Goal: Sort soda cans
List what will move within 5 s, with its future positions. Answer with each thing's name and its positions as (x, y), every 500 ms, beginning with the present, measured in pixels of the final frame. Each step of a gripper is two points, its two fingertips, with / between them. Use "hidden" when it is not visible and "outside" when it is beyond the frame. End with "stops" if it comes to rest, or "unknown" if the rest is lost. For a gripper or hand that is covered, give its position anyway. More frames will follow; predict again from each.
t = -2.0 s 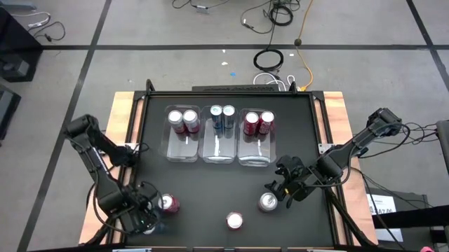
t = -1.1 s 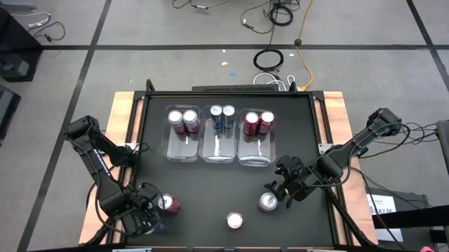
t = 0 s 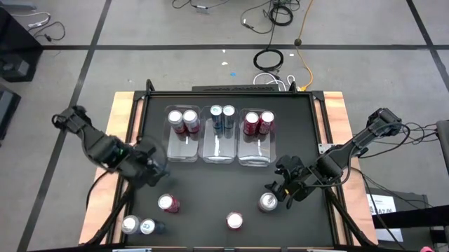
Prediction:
slim blue and silver can: hidden hidden (218, 144) (220, 141) (223, 137) (224, 135) stops
robot's left gripper: (149, 164)/(158, 171) (183, 141)/(191, 150) (209, 123)/(216, 132) (213, 120)/(220, 129) (219, 119)/(227, 127) (225, 122)/(233, 130) (225, 124)/(233, 132) (226, 124)/(235, 131) (225, 125)/(236, 133) (217, 126)/(228, 135) (214, 118)/(225, 129)

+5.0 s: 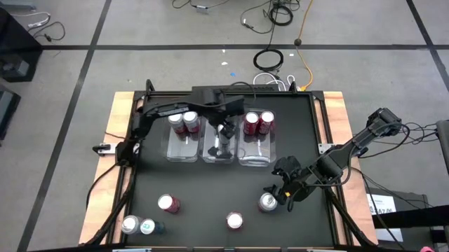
robot's left gripper: (214, 118)/(225, 129) (206, 140)/(215, 156) (197, 170)/(204, 187) (177, 169)/(182, 184) (172, 163)/(174, 180) stops
robot's right gripper: (264, 189)/(272, 174) (258, 189)/(265, 174) (237, 203)/(243, 181) (236, 211)/(242, 188) (235, 216)/(244, 195) (233, 224)/(243, 204) (232, 228)/(240, 208) (229, 226)/(237, 206) (228, 223)/(236, 204) stops

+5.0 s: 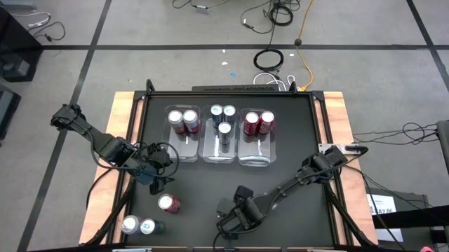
robot's right gripper: (227, 220)/(234, 203) (229, 219)/(234, 205) (224, 198)/(231, 184) (243, 148)/(254, 138) (250, 139)/(260, 131) (245, 138)/(255, 130) (241, 138)/(251, 128) (242, 138)/(250, 128) (240, 137)/(249, 127) (239, 137)/(250, 127) (240, 132)/(252, 122)

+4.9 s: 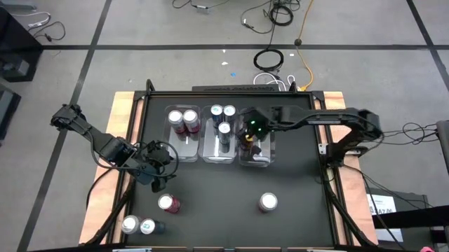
silver and red soda can: (267, 202) (267, 202) (267, 202) (267, 202) (267, 202) (267, 202) (267, 202) (265, 202) (247, 190) (229, 183) hidden
robot's left gripper: (174, 160)/(176, 177) (174, 160)/(177, 177) (176, 160)/(179, 177) (178, 161)/(181, 177) (180, 156)/(183, 173) (181, 153)/(185, 170) (181, 152)/(185, 168) (181, 152)/(185, 168) (180, 153)/(184, 169) (172, 154)/(177, 170) (170, 158)/(174, 174)
robot's right gripper: (238, 134)/(251, 124) (254, 142)/(268, 133) (262, 158)/(277, 149) (272, 176)/(285, 165) (273, 195)/(283, 180) (272, 210)/(280, 192) (268, 210)/(274, 192) (265, 207)/(270, 194) (247, 195)/(252, 182) (230, 184)/(234, 171) (206, 180)/(209, 167)

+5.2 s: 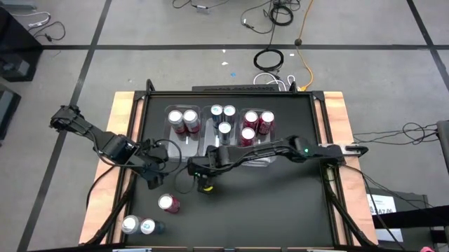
robot's left gripper: (165, 159)/(169, 175) (163, 159)/(166, 175) (163, 159)/(166, 175) (172, 161)/(176, 177) (183, 170)/(187, 186) (191, 172)/(196, 187) (193, 169)/(199, 183) (198, 166)/(201, 183) (201, 166)/(204, 182) (201, 166)/(205, 182) (201, 159)/(207, 177)
robot's right gripper: (202, 180)/(205, 167) (202, 182)/(207, 168) (199, 182)/(206, 167) (202, 181)/(210, 165) (224, 191)/(230, 173) (247, 194)/(256, 175) (263, 191)/(273, 178) (264, 191)/(273, 179) (264, 192)/(272, 180) (263, 192)/(272, 181) (262, 193)/(271, 183)

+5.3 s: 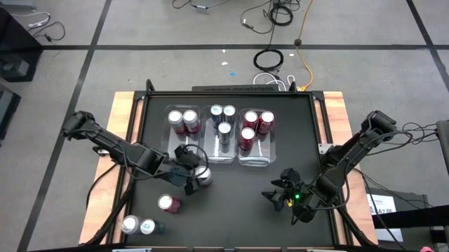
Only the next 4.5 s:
silver and red soda can: (203, 176) (204, 177) (205, 178) (206, 178) (207, 177) (195, 163) (174, 139) (173, 138) (176, 137) (175, 134)
robot's left gripper: (201, 160)/(207, 179) (202, 168)/(207, 186) (203, 171)/(207, 189) (204, 169)/(209, 187) (207, 171)/(211, 186) (200, 153)/(206, 168) (169, 129)/(178, 142) (166, 129)/(176, 140) (168, 128)/(178, 136) (169, 127)/(179, 134)

